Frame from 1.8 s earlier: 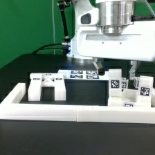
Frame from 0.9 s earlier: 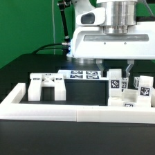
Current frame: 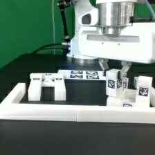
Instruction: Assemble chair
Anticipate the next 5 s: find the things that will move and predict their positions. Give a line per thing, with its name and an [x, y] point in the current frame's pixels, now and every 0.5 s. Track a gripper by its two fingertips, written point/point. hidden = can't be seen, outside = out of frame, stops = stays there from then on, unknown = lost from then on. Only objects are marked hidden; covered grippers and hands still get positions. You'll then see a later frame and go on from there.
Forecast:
white chair leg: [114, 84] [116, 84] [118, 84] [119, 85] [121, 85] [122, 85] [122, 85] [122, 85] [122, 85] [120, 85] [120, 85]
white chair seat with attached leg: [130, 97] [132, 97] [134, 97] [135, 97] stops
gripper: [110, 76]/[120, 78] [113, 76]/[118, 79] [117, 77]/[118, 79] [119, 77]/[117, 80] [121, 76]/[116, 81] [118, 75]/[125, 82] [112, 75]/[130, 80] [112, 77]/[136, 80] [109, 78]/[133, 79] [115, 78]/[127, 79] [116, 78]/[126, 79]

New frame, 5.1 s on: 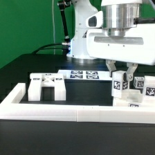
white chair leg: [120, 85] [124, 85] [124, 86] [124, 86] [125, 86] [125, 86] [125, 86] [125, 86] [125, 86] [123, 85] [124, 86]
gripper: [117, 78]/[126, 80] [122, 78]/[125, 80] [126, 78]/[124, 81] [127, 78]/[122, 81] [127, 78]/[121, 81] [125, 77]/[122, 83] [118, 77]/[132, 82] [113, 77]/[135, 82] [111, 76]/[136, 81] [117, 78]/[129, 80] [119, 77]/[128, 80]

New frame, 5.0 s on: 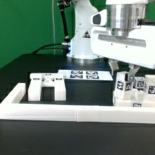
white chair leg: [124, 86] [126, 87] [126, 89] [126, 89] [126, 89] [126, 89] [126, 89] [126, 89] [125, 88] stops
gripper: [119, 77]/[128, 80] [123, 78]/[126, 81] [125, 79]/[122, 81] [127, 79]/[121, 81] [127, 79]/[120, 82] [126, 78]/[123, 83] [119, 78]/[129, 82] [113, 78]/[134, 82] [112, 79]/[134, 81] [118, 79]/[129, 81] [119, 79]/[127, 81]

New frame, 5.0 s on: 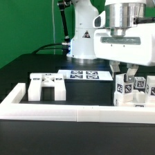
gripper: [119, 79]/[127, 81] [122, 79]/[125, 82] [126, 80]/[123, 82] [127, 80]/[121, 82] [126, 79]/[119, 84] [120, 80]/[124, 84] [115, 81]/[131, 85] [113, 81]/[137, 84] [121, 82]/[132, 84] [122, 82]/[131, 84] [126, 82]/[129, 84]

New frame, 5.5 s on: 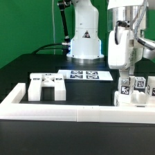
white chair leg: [126, 90] [126, 90] [126, 90] [126, 90] [126, 90] [126, 90] [125, 90] [124, 90] [124, 90] [123, 90] [122, 90]
gripper: [129, 82]/[127, 84] [130, 82]/[125, 84] [130, 82]/[124, 85] [126, 81]/[126, 86] [122, 81]/[134, 85] [114, 81]/[135, 85] [115, 81]/[134, 84] [119, 81]/[129, 83] [119, 81]/[125, 83] [121, 80]/[121, 83] [119, 80]/[116, 83]

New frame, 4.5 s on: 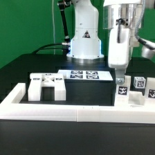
white chair leg: [123, 90] [122, 90] [121, 90] [120, 90] stops
white chair seat with attached leg: [137, 99] [136, 99] [135, 99] stops
gripper: [121, 80]/[121, 83] [119, 80]/[116, 83] [119, 78]/[116, 83] [117, 75]/[119, 80] [117, 74]/[122, 80] [115, 75]/[125, 80] [117, 72]/[139, 76] [114, 74]/[140, 77] [108, 69]/[133, 72] [107, 70]/[133, 73] [105, 72]/[131, 74]

